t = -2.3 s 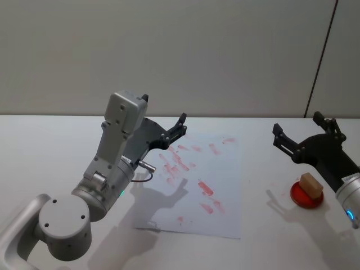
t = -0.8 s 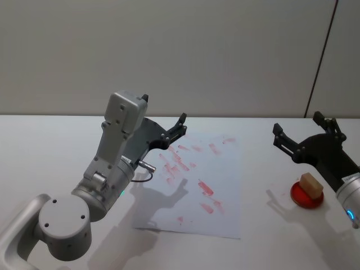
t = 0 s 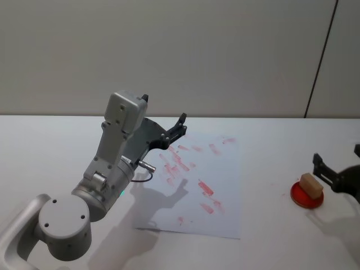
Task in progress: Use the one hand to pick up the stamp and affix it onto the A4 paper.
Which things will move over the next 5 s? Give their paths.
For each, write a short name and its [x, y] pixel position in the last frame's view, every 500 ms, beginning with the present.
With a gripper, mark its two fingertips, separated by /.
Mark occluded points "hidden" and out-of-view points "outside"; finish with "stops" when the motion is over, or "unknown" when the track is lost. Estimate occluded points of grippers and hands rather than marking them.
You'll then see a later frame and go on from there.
wooden stamp: [310, 186] [310, 186] [310, 186] [310, 186] [310, 186] [310, 186] [310, 186] [309, 182] [306, 171] [292, 152] [256, 141]
robot's right gripper: [314, 159]/[353, 149] [315, 185]/[352, 174] [306, 191]/[342, 180] [298, 190]/[331, 178] [293, 188]/[322, 177] [298, 184]/[312, 179] [301, 184]/[309, 181] [302, 188]/[310, 185] [302, 183]/[309, 180] [284, 148]/[292, 146] [243, 136]/[250, 132]

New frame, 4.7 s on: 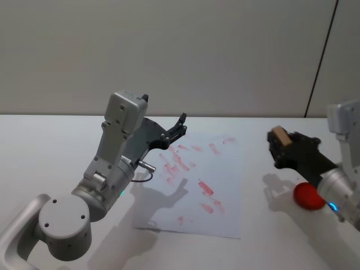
wooden stamp: [281, 140] [238, 142] [216, 163] [216, 164] [215, 164] [228, 162] [260, 156] [293, 149] [309, 161] [313, 176] [308, 185]
robot's right gripper: [270, 138]/[277, 135] [227, 141]/[234, 137] [207, 162]/[213, 157] [209, 181]/[215, 176] [209, 182]/[215, 177] [206, 147]/[213, 143] [238, 121]/[245, 118] [282, 141]/[290, 139] [301, 162]/[309, 159] [303, 176]/[311, 174] [299, 182]/[309, 178]

